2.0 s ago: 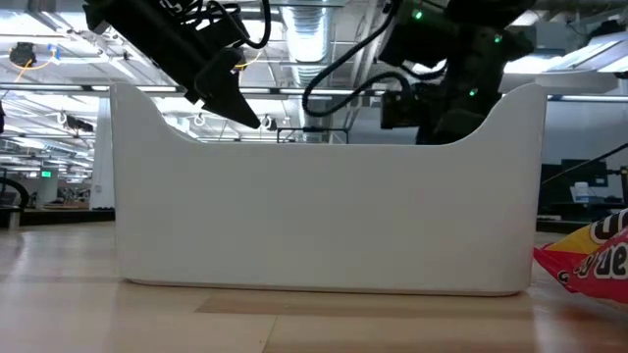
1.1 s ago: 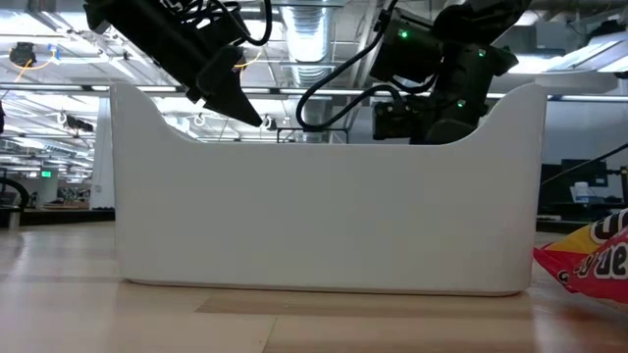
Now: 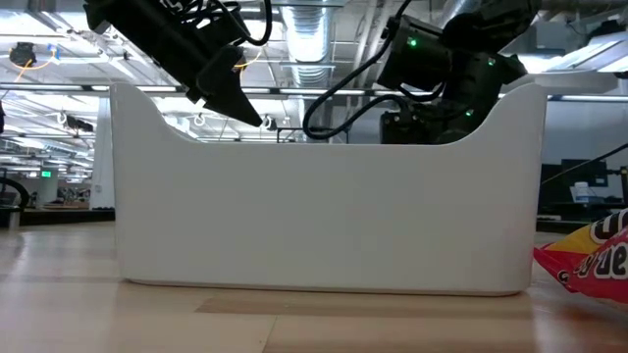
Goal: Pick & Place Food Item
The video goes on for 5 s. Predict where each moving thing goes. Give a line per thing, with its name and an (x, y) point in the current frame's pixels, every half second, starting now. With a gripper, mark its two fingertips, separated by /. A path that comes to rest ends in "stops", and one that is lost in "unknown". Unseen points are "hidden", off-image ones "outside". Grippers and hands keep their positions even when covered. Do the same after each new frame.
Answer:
dark serving spoon: hidden hidden hidden hidden hidden hidden (438, 112) (401, 12) (343, 47) (310, 110) (314, 116)
robot's right gripper: (425, 236)/(420, 234) (416, 232)/(411, 230) (416, 244)/(411, 241) (416, 239)/(414, 238) (416, 239)/(416, 238) (412, 187)/(412, 187) (402, 104)/(402, 104) outside (330, 25)/(330, 26) (327, 114)/(326, 115) (343, 124)/(343, 125)

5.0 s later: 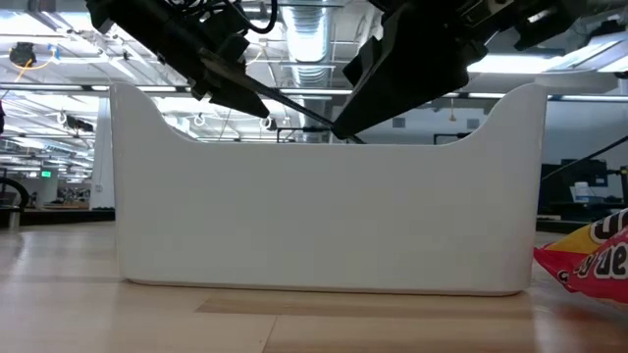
dark serving spoon: (314, 116) (312, 122) (307, 138) (304, 148) hidden hidden hidden hidden hidden hidden hidden
robot's right gripper: (343, 124)/(343, 125) (339, 130)/(339, 130) (340, 153)/(339, 153) (340, 156)/(339, 157) (342, 154)/(334, 158) (337, 153)/(330, 157) (371, 92)/(361, 102) (503, 71)/(489, 82) outside outside outside

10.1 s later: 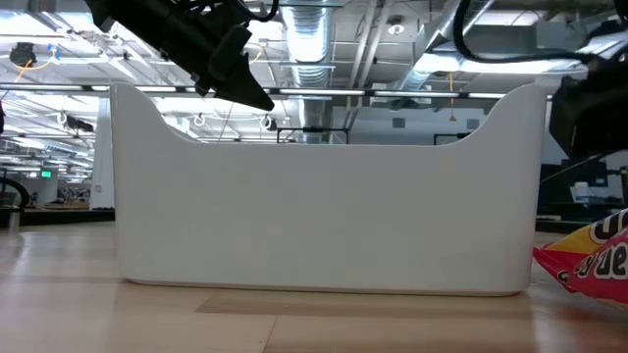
red and yellow ramen packet: (610, 259) (610, 259) (620, 258) (622, 262) (623, 265) (620, 247) (616, 186) (622, 152) (603, 163) (601, 188) (575, 184)
robot's right gripper: outside outside outside outside outside outside outside outside outside outside (607, 109)/(607, 109)

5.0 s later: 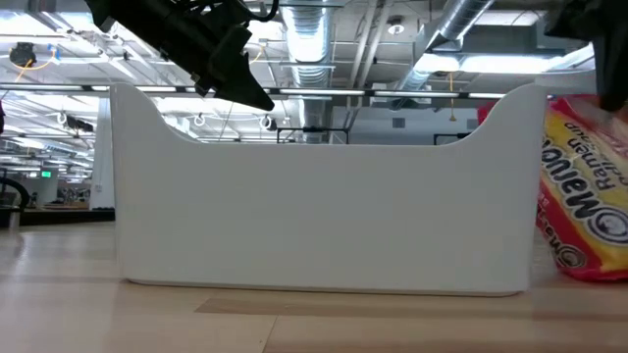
red and yellow ramen packet: (575, 184) (502, 120) (465, 124) (428, 128) (376, 119) (358, 115) (354, 113) (346, 129) (337, 131) (335, 129) (333, 127)
robot's left gripper: (270, 105)/(271, 105) (270, 105)/(271, 105) (270, 105)/(271, 105) (270, 105)/(271, 105) (273, 100)/(273, 100) (287, 82)/(287, 82) (293, 66)/(293, 65) (291, 63)/(291, 63) (288, 72)/(288, 68) (288, 90)/(289, 71) (303, 99)/(305, 80)
robot's right gripper: (607, 109)/(607, 109) (520, 57)/(520, 57) (471, 66)/(471, 66) (447, 79)/(447, 79) (396, 77)/(396, 77) (376, 74)/(376, 74) (370, 69)/(370, 69) (364, 86)/(364, 86) (358, 86)/(358, 86) (356, 84)/(356, 84) (351, 81)/(351, 81)

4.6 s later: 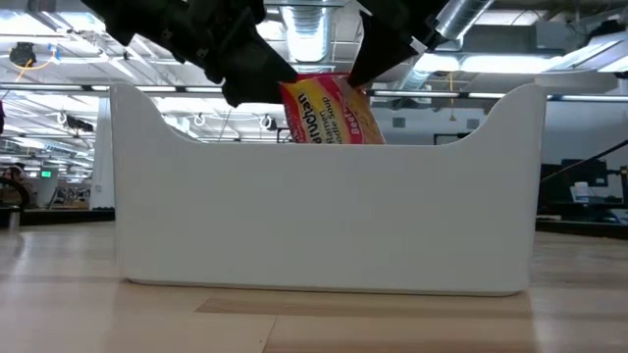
red and yellow ramen packet: (335, 128) (332, 127) (332, 126) (332, 126) (332, 126) (319, 130) (313, 129) (303, 116) (283, 106) (262, 120) (258, 147)
robot's left gripper: (292, 97)/(292, 78) (303, 95)/(305, 77) (303, 92)/(304, 83) (303, 89)/(303, 87) (303, 88)/(303, 88) (303, 88)/(303, 88) (304, 86)/(304, 86) (298, 83)/(298, 83) (277, 50)/(277, 50) (260, 77)/(260, 77) (257, 108)/(257, 108)
robot's right gripper: (355, 84)/(355, 84) (352, 81)/(352, 81) (353, 82)/(353, 82) (353, 82)/(353, 82) (353, 82)/(353, 82) (352, 90)/(356, 90) (397, 86)/(399, 85) (427, 56)/(430, 54) (424, 47)/(425, 47) stops

